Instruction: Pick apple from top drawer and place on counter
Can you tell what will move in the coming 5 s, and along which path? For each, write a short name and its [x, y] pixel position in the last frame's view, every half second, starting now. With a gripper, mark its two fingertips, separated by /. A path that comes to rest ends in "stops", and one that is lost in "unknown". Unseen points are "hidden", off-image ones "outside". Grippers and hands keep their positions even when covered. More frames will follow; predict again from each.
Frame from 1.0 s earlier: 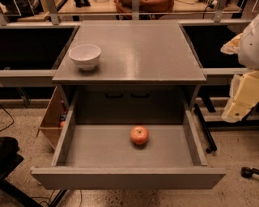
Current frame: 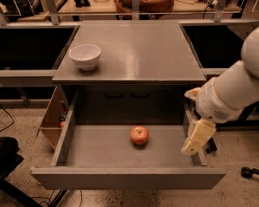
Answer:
red apple: [139, 135] [139, 135] [139, 135] [139, 135] [139, 135] [139, 135] [139, 135] [139, 134] [138, 133] [143, 110] [148, 84]
robot gripper: [186, 151]/[186, 94] [165, 147]/[170, 97] [155, 145]/[162, 98] [150, 143]/[158, 99] [146, 142]/[154, 100] [141, 145]/[149, 106] [137, 145]/[142, 116] [133, 144]/[136, 124] [132, 143]/[135, 124] [138, 121]/[140, 101] [142, 95]/[144, 74]

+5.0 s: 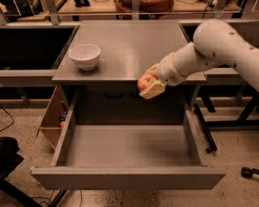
red apple: [148, 84] [150, 63] [150, 49] [150, 45] [154, 48] stops
robot gripper: [142, 95]/[144, 74] [144, 73]/[146, 55] [143, 56]/[147, 42] [142, 49]/[147, 38] [145, 50]/[150, 41] [145, 51]/[150, 41] [145, 51]/[150, 42] [146, 51]/[150, 42] [145, 52]/[150, 42] [142, 53]/[153, 34] [139, 50]/[154, 27]

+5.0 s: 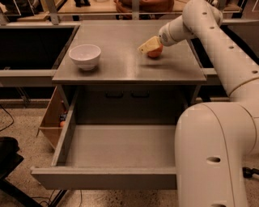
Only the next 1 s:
robot gripper: [139, 50]/[154, 27] [137, 33]/[152, 11] [135, 12]/[151, 0]

